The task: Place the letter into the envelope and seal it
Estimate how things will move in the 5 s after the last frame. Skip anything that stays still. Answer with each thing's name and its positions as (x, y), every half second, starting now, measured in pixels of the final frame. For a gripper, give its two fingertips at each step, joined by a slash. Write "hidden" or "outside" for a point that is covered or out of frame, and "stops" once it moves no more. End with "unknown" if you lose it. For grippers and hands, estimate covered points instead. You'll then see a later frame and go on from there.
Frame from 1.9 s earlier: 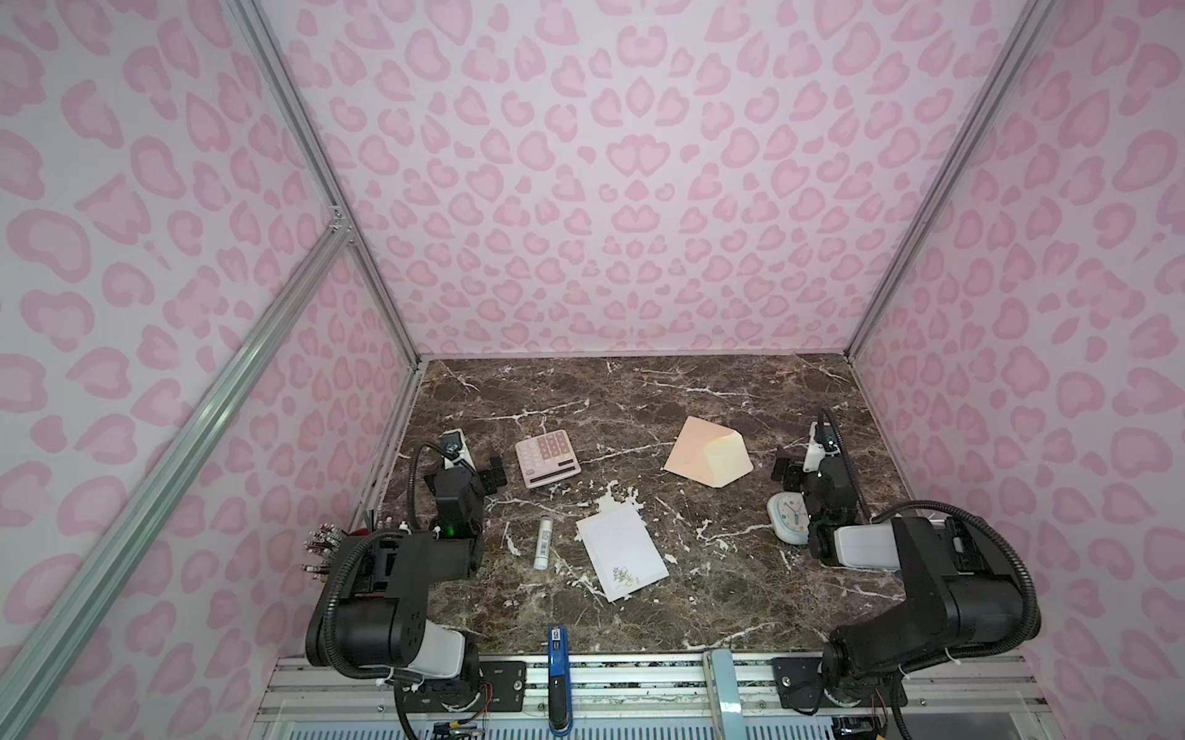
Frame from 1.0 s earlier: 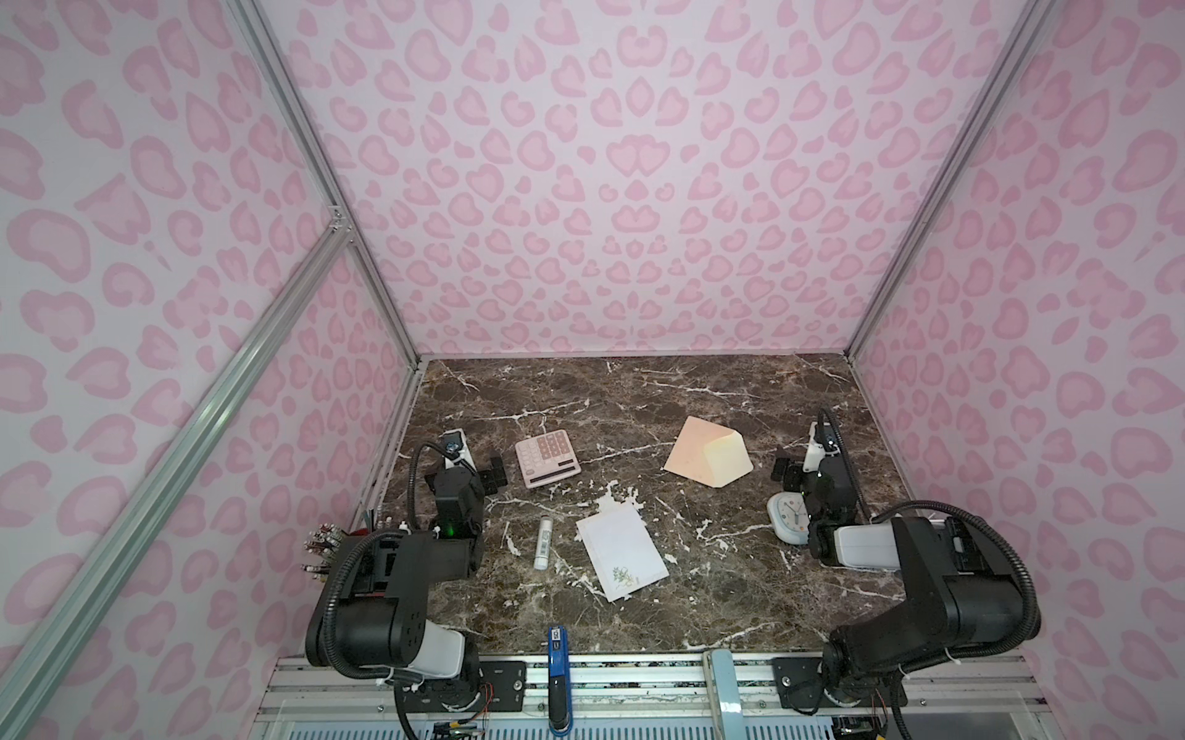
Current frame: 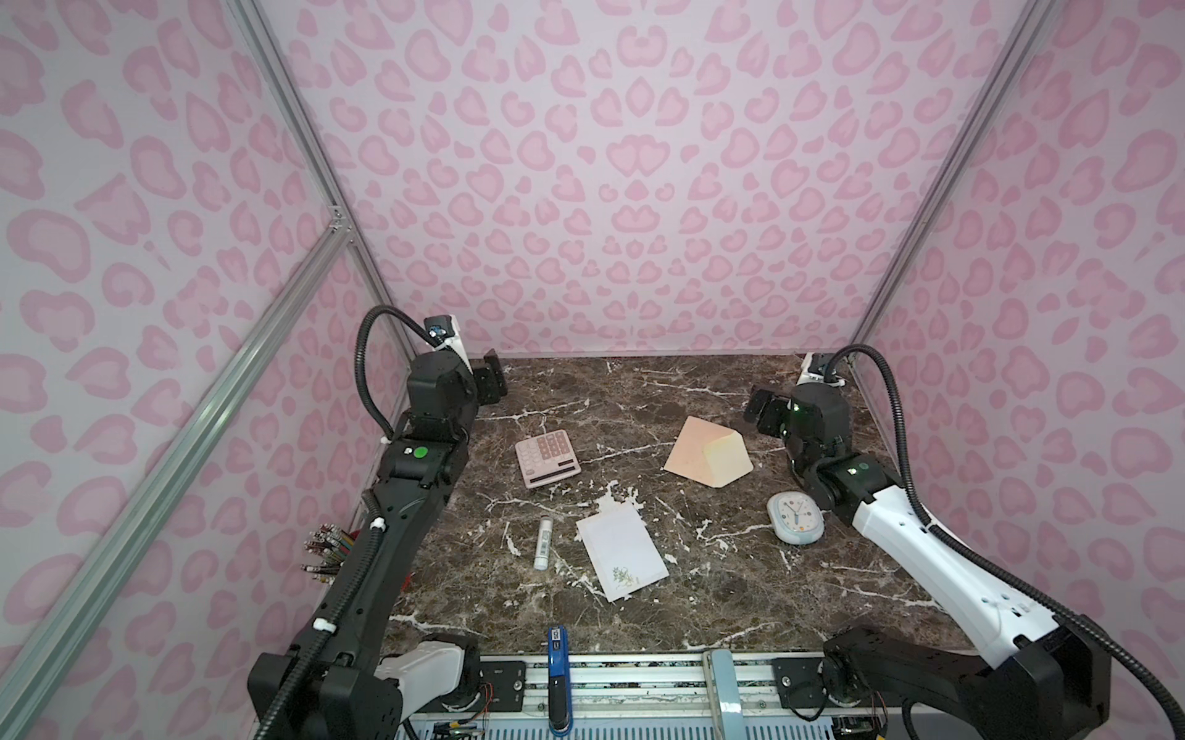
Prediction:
robot's left gripper: (452, 359)/(495, 352) (519, 475)/(551, 469) (546, 518)/(578, 511) (559, 521)/(593, 512) (562, 526)/(596, 518) (576, 530)/(606, 522) (585, 534)/(611, 526) stops
robot's right gripper: (757, 387)/(807, 400) (695, 479)/(732, 493) (669, 525)/(700, 541) (649, 540)/(677, 558) (632, 562)/(656, 585) (632, 572)/(651, 597) (637, 571)/(653, 596) (634, 569)/(648, 591) (629, 565)/(642, 586) stops

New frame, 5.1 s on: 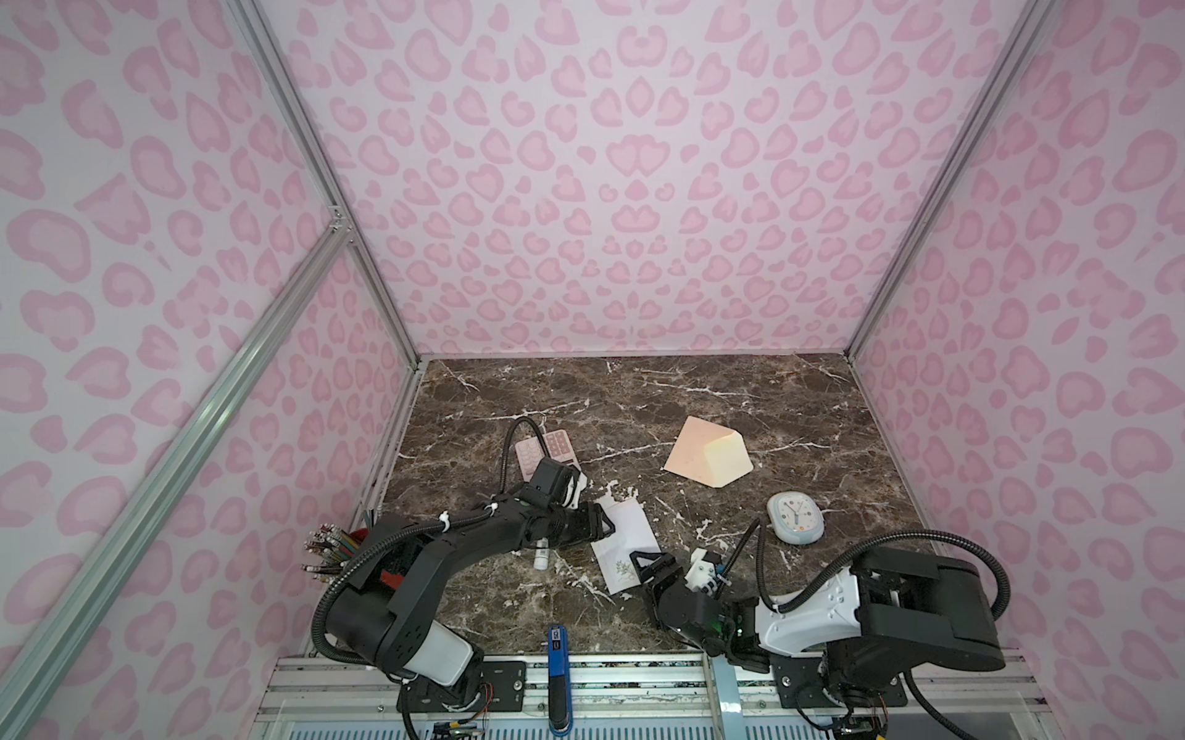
white paper letter: (622, 546) (624, 546) (625, 544) (627, 542) (628, 540) (633, 527) (648, 460) (646, 413) (643, 401) (646, 415) (639, 432)
robot's left gripper: (591, 537)/(614, 530) (591, 537)/(614, 530) (591, 537)/(614, 530) (591, 537)/(614, 530) (587, 540)/(611, 534) (592, 486)/(622, 480) (581, 457)/(611, 449) (595, 451)/(613, 437) (584, 424)/(604, 416) (572, 421)/(597, 425) (571, 414)/(591, 419)
robot's right gripper: (634, 554)/(641, 583) (642, 553)/(648, 582) (642, 558)/(645, 575) (645, 560)/(646, 566) (646, 562)/(646, 563) (652, 543)/(652, 544) (667, 481)/(667, 482) (661, 422)/(661, 422) (660, 403)/(661, 403) (678, 416)/(678, 416) (675, 436)/(675, 435)

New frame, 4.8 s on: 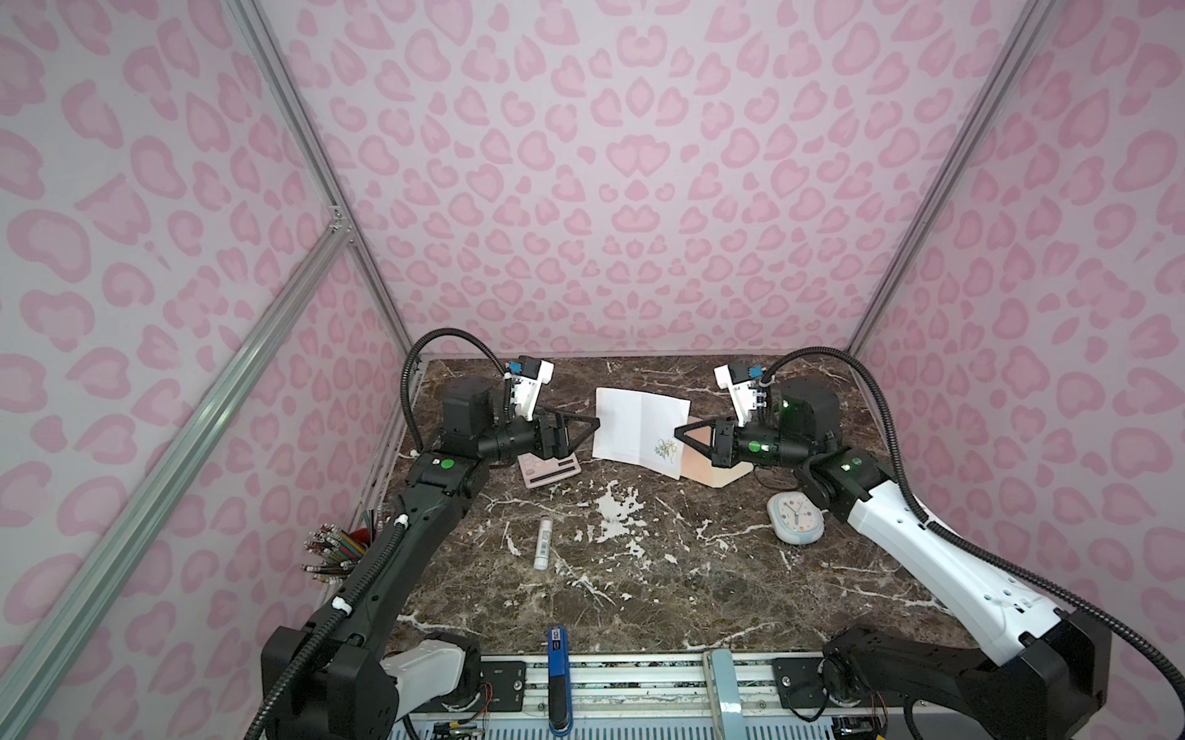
white paper letter: (641, 429) (637, 436) (634, 438) (633, 439) (628, 446) (620, 453) (626, 453) (631, 443) stops
robot's left gripper: (575, 415)/(598, 422) (575, 416)/(592, 421) (585, 414)/(595, 416) (593, 416)/(598, 418) (597, 423)/(597, 423) (597, 434)/(597, 434) (593, 432)/(594, 432) (592, 421)/(592, 422) (596, 417)/(596, 417) (598, 417)/(598, 417) (604, 423)/(605, 423)
robot's right gripper: (676, 431)/(676, 431) (674, 438)/(674, 438) (672, 437)/(672, 437) (672, 437)/(672, 437) (664, 446)/(664, 446) (648, 453)/(649, 452) (647, 454)/(658, 447) (710, 434)/(717, 433) (684, 437)/(690, 436) (661, 442)/(667, 438) (652, 450)/(660, 444)

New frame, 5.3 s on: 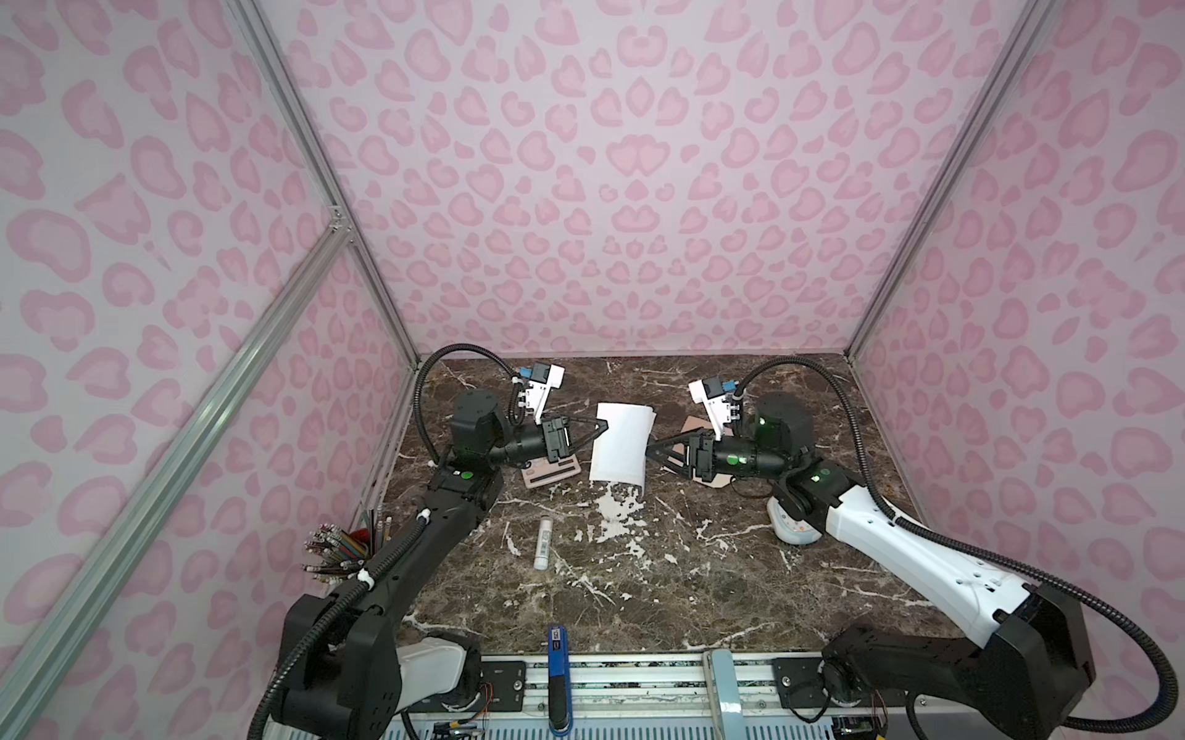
white paper letter: (622, 444) (622, 448) (624, 450) (623, 450) (622, 450) (643, 448) (641, 468) (639, 493) (637, 505) stops
robot's left gripper: (607, 425)/(607, 426) (609, 425)/(609, 425) (610, 425)/(611, 425) (611, 426)/(611, 426) (610, 427)/(610, 427) (568, 416)/(589, 433) (581, 441)/(604, 484) (602, 450)/(619, 497) (620, 458)/(633, 503) (634, 477)/(640, 504) (637, 489)/(637, 491)
robot's right gripper: (646, 450)/(655, 445) (640, 448)/(648, 444) (634, 450)/(641, 445) (635, 449)/(638, 447) (637, 449)/(637, 449) (656, 448)/(656, 448) (657, 470)/(657, 470) (653, 495)/(653, 495) (647, 504)/(648, 503) stops

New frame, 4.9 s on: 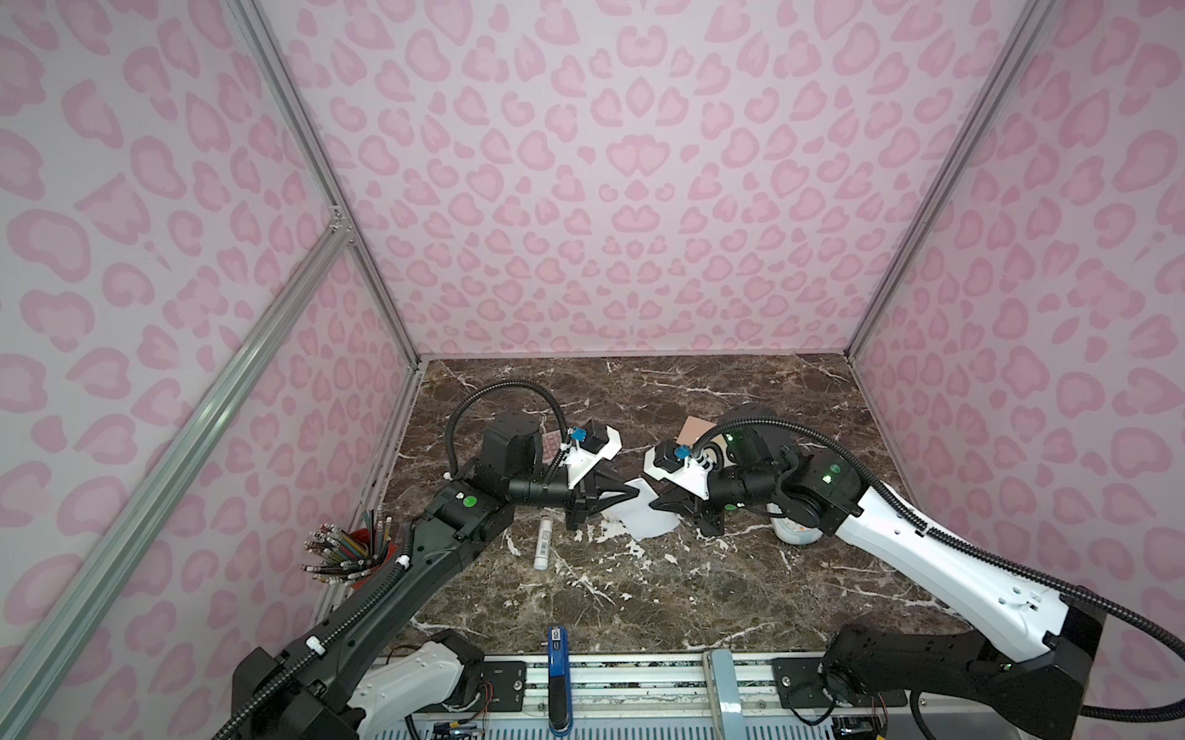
robot's right gripper: (651, 505)/(651, 505) (655, 515)/(657, 491) (642, 491)/(643, 474) (637, 483)/(638, 481) (639, 488)/(640, 484) (644, 491)/(644, 483) (647, 494)/(648, 490) (650, 497)/(650, 495) (656, 505)/(657, 499) (660, 505)/(660, 503) (665, 508)/(665, 506)

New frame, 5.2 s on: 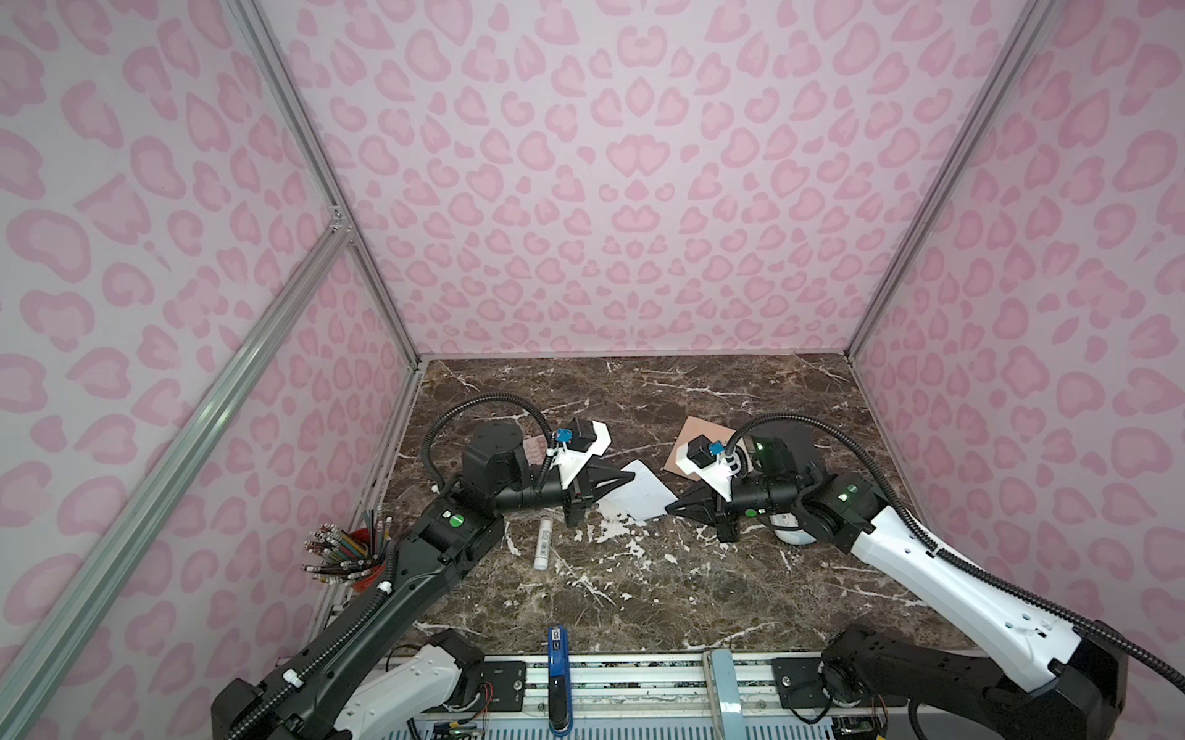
white paper letter: (639, 492) (639, 494) (635, 489) (632, 477) (616, 476) (601, 489) stops
robot's left gripper: (633, 474)/(633, 475) (633, 474)/(634, 476) (623, 451)/(637, 485) (558, 410)/(597, 440) (510, 435)/(556, 454) (508, 448)/(553, 467) (514, 450)/(557, 470) (509, 458)/(552, 478) (503, 470)/(543, 483) (528, 487)/(561, 491) (598, 471)/(623, 472)
robot's right gripper: (667, 509)/(667, 508) (666, 500)/(666, 499) (664, 502)/(664, 501) (666, 491)/(666, 491) (627, 490)/(627, 490) (608, 498)/(609, 498) (609, 511)/(610, 512) (601, 503)/(612, 507) (616, 491)/(634, 495) (680, 483)/(698, 490) (742, 474)/(756, 489)

